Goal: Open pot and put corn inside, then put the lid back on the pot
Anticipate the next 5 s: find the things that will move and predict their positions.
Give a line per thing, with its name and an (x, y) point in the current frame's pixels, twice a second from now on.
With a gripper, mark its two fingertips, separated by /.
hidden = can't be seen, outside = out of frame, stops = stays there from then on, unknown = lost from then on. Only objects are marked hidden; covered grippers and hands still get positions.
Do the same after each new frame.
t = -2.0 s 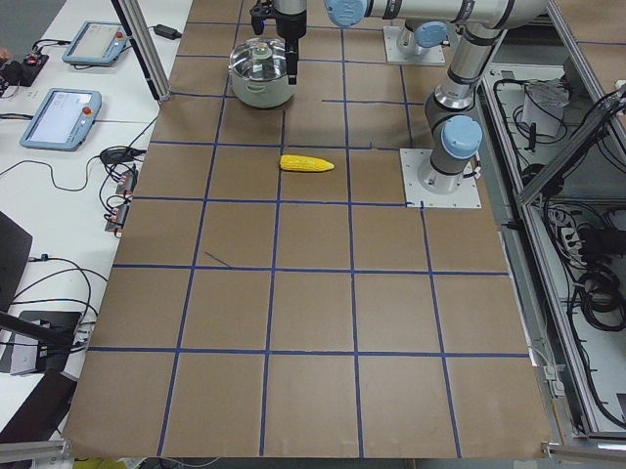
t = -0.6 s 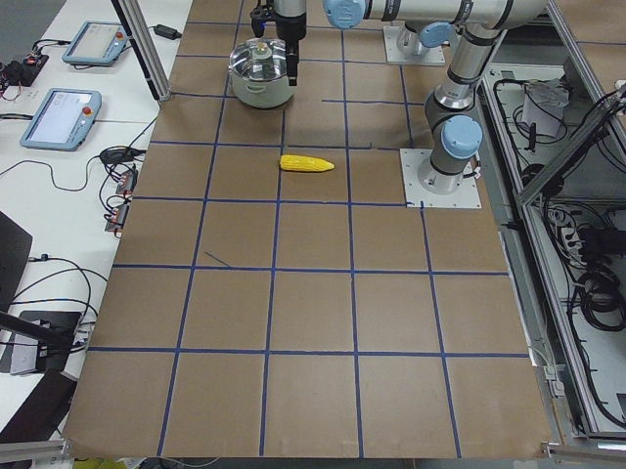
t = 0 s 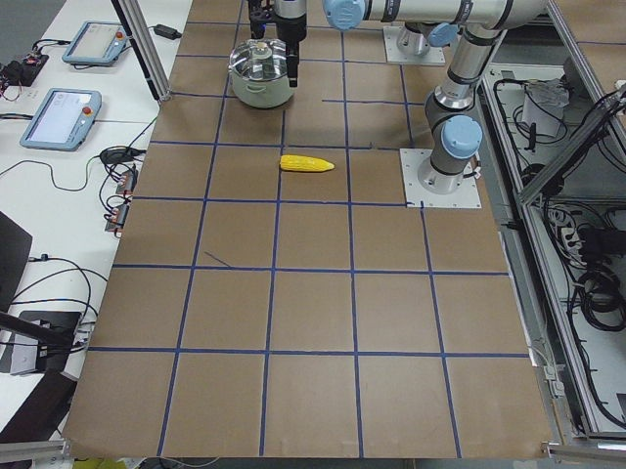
yellow corn cob: (306, 164) (306, 164) (306, 164) (306, 164) (306, 164) (306, 164) (306, 164) (306, 164) (296, 144) (283, 118) (270, 93)
glass pot lid: (261, 59) (261, 59) (261, 59) (261, 59) (261, 59) (260, 44) (258, 33) hidden hidden hidden hidden
robot's left gripper: (294, 87)/(294, 68) (294, 88)/(295, 69) (299, 97)/(300, 77) (299, 107)/(301, 87) (298, 119)/(300, 99) (295, 135)/(298, 115) (297, 152)/(302, 132) (294, 171)/(299, 152) (294, 172)/(297, 160) (286, 156)/(287, 150) (261, 104)/(261, 98)
robot's right gripper: (257, 41)/(256, 26) (258, 53)/(257, 39) (261, 57)/(260, 44) (261, 59)/(260, 46) (261, 58)/(260, 50) (259, 53)/(258, 45) (258, 22)/(257, 14) outside outside stops

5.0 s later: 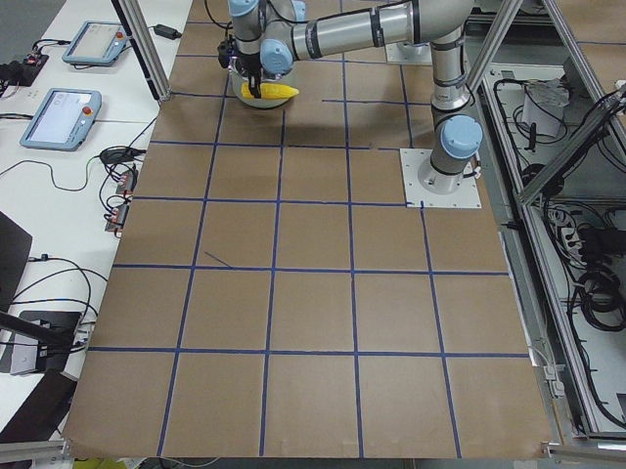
yellow corn cob: (269, 91) (259, 70) (253, 57) (256, 64) (259, 71) stops
glass pot lid: hidden hidden hidden hidden hidden hidden (254, 5) (256, 18) (259, 39) (261, 53) (262, 57)
robot's left gripper: (259, 99)/(259, 94) (246, 61)/(248, 57) (243, 61)/(244, 57) (247, 66)/(252, 55) (245, 65)/(251, 50) (252, 72)/(255, 55) (276, 85)/(277, 66) (283, 82)/(285, 63) stops
robot's right gripper: outside outside outside outside outside outside outside (258, 28)/(258, 20) (261, 46)/(261, 39) (261, 52)/(262, 44) (261, 58)/(262, 50)

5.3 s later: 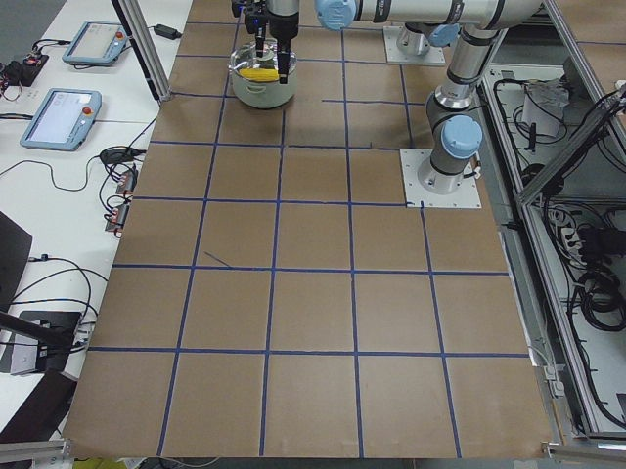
robot's right gripper: (262, 59)/(262, 52) (261, 58)/(262, 51) (260, 57)/(261, 49) (260, 57)/(261, 49) (259, 56)/(260, 42) (252, 38)/(253, 24) (254, 3)/outside outside outside outside outside

